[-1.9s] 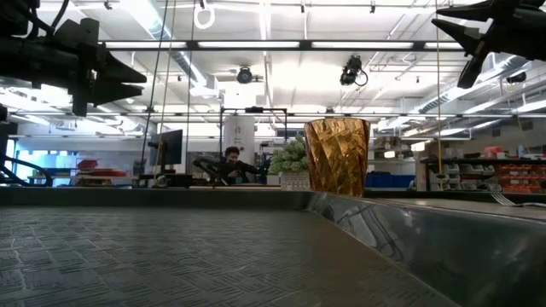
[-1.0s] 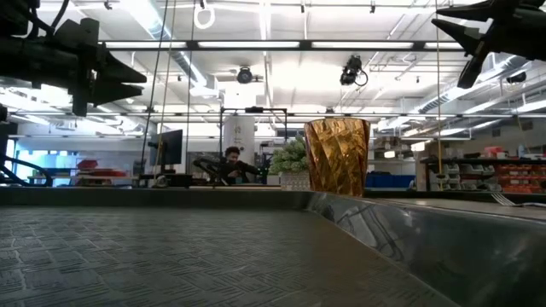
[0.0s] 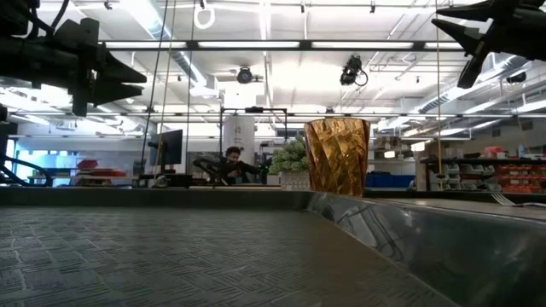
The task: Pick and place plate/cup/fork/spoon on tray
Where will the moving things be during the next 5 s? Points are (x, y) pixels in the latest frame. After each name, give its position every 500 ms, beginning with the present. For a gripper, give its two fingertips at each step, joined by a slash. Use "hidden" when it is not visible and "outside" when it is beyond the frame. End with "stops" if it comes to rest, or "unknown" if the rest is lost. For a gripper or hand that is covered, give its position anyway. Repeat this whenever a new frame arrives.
robot's right gripper: (434, 12)/(431, 20) (434, 12)/(431, 20) (434, 12)/(431, 20) (437, 6)/(433, 15) outside outside/(480, 0) stops

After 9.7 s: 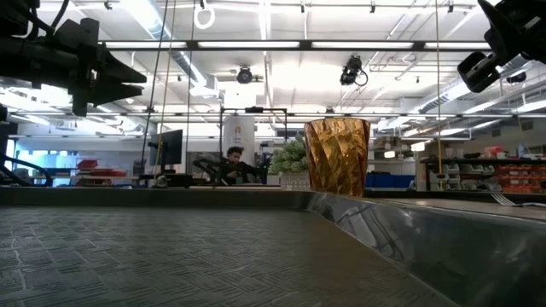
robot's right gripper: outside/(480, 4) outside/(480, 4) outside/(480, 4) outside/(480, 4) outside/(480, 4) outside/(481, 4) outside/(481, 3) outside/(453, 2) (445, 9)/(445, 9) (428, 44)/(428, 45) (405, 54)/(405, 54)

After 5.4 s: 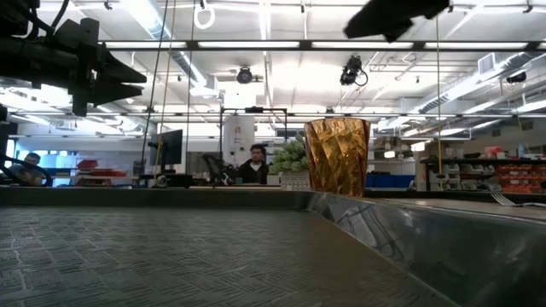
amber faceted cup: (338, 157) (338, 157) (338, 157) (317, 119) (291, 72) (248, 20) (159, 5) (87, 16) (43, 41) (85, 92) (93, 76)
robot's right gripper: (345, 32)/(341, 37) (326, 107)/(318, 110) (337, 140)/(333, 140) (330, 147)/(330, 147) (315, 92)/(315, 93) outside outside outside outside (71, 43)/(73, 45) (42, 1)/(45, 4)

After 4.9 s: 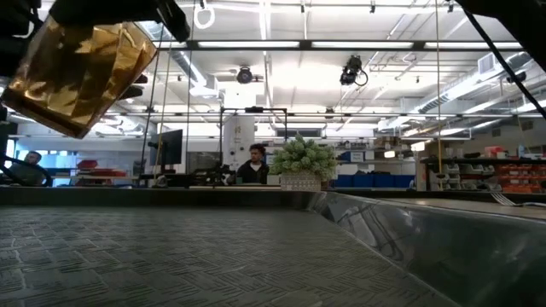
amber faceted cup: (84, 69) (131, 106) (141, 120) (151, 134) (160, 145) (160, 145) (71, 140) (48, 139) (46, 139) (56, 149) (65, 159)
robot's left gripper: (143, 92)/(147, 80) (143, 69)/(146, 53) (144, 90)/(148, 75) (143, 113)/(147, 99) (143, 134)/(146, 122) (145, 97)/(136, 82) (102, 22)/outside (89, 3)/outside (98, 9)/outside (84, 19)/outside outside
robot's right gripper: (48, 8)/(51, 10) (106, 60)/(107, 61) (145, 91)/(148, 93) (135, 83)/(153, 90) (184, 23)/(199, 32) (271, 131)/(280, 126) (103, 99)/(128, 106) (129, 116)/(152, 122) (167, 107)/(188, 112) (179, 105)/(201, 112) (90, 60)/(122, 89)

